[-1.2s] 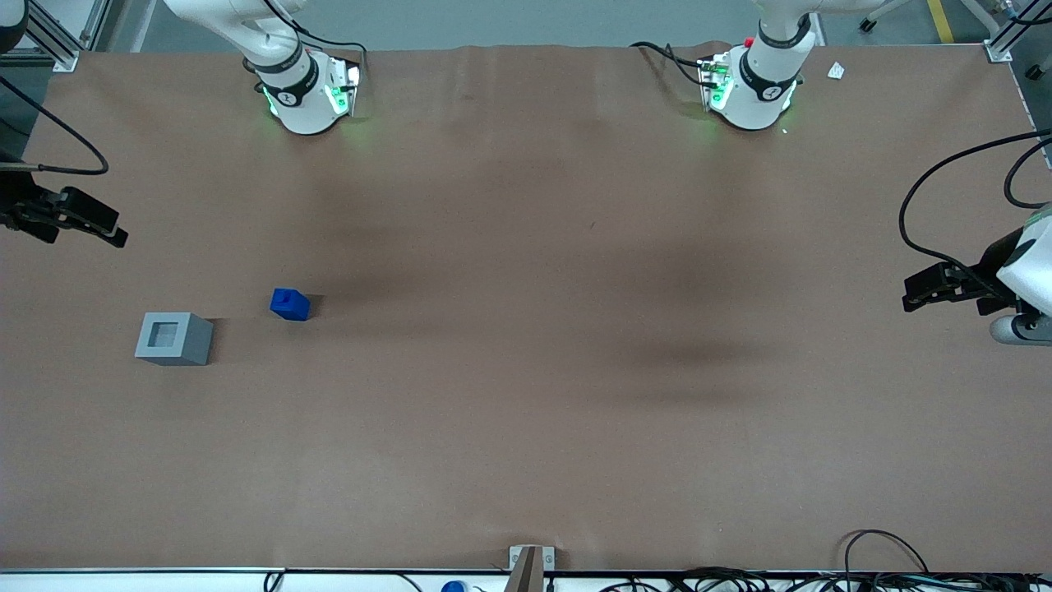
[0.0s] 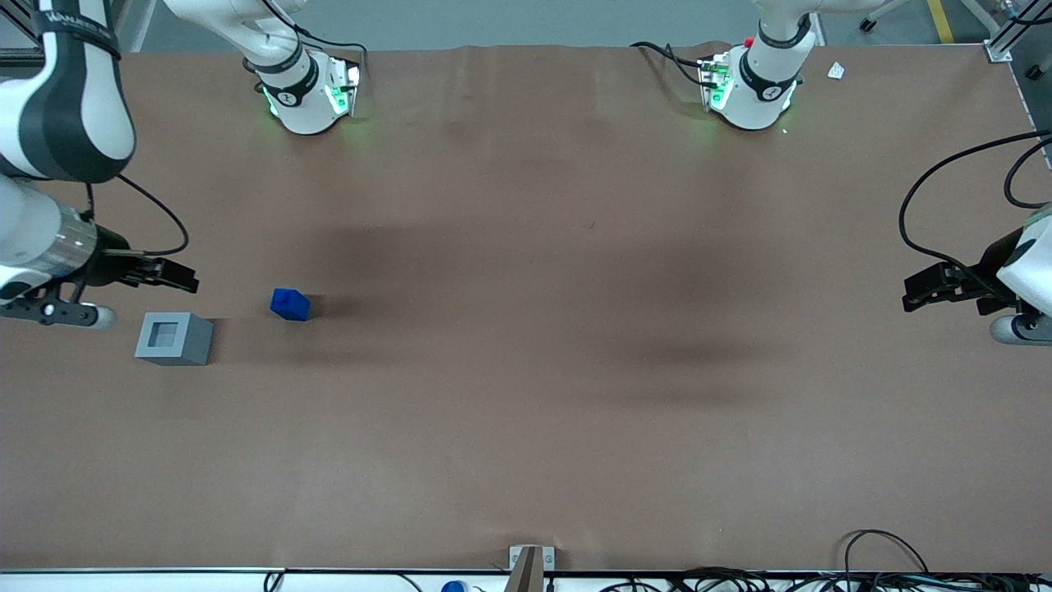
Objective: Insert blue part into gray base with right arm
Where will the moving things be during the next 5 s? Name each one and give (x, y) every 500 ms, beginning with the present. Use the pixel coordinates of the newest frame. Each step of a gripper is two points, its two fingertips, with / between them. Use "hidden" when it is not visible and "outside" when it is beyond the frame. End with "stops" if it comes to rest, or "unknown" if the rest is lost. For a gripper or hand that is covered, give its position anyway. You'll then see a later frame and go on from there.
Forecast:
blue part: (289, 304) (289, 304) (289, 304) (289, 304) (289, 304) (290, 305) (276, 315) (232, 325) (181, 334) (154, 337) (151, 334)
gripper: (143, 282)/(195, 287) (208, 291)/(255, 297) (233, 295)/(277, 301) (258, 307)/(299, 311) (265, 306)/(302, 309) (276, 305)/(299, 308) (270, 311)/(292, 313) (192, 331)/(216, 335) (138, 340)/(162, 343) (135, 338)/(159, 341) (124, 336)/(148, 337)

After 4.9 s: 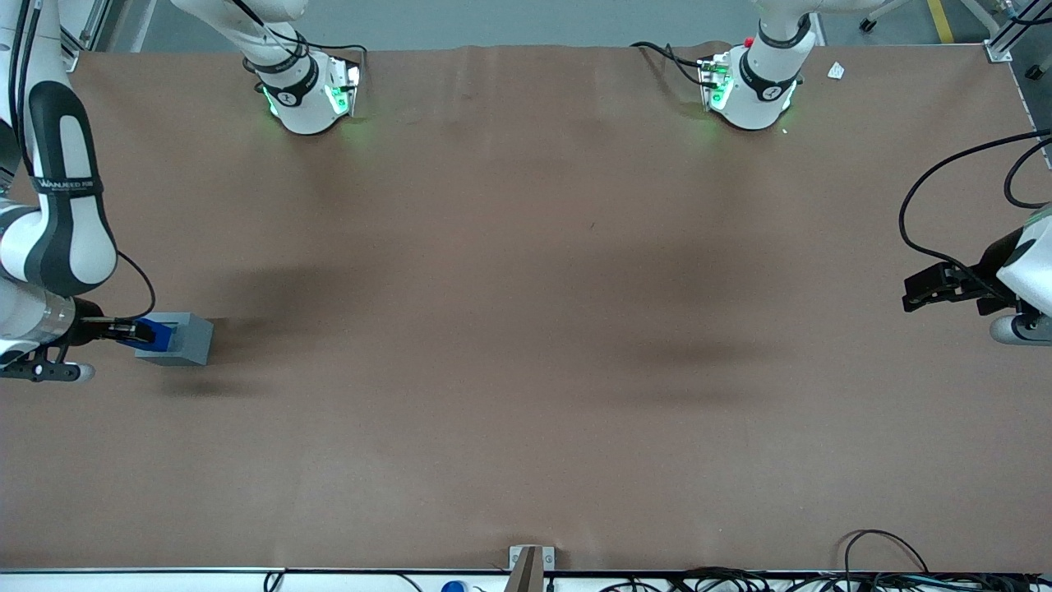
gripper: (128, 337)/(153, 338) (131, 334)/(155, 334) (136, 332)/(160, 332) (134, 334)/(158, 334) (135, 333)/(159, 333) (143, 328)/(166, 328) (122, 330)/(164, 331) (62, 311)/(115, 317) (74, 268)/(130, 280) (78, 195)/(138, 201) (85, 191)/(146, 195)

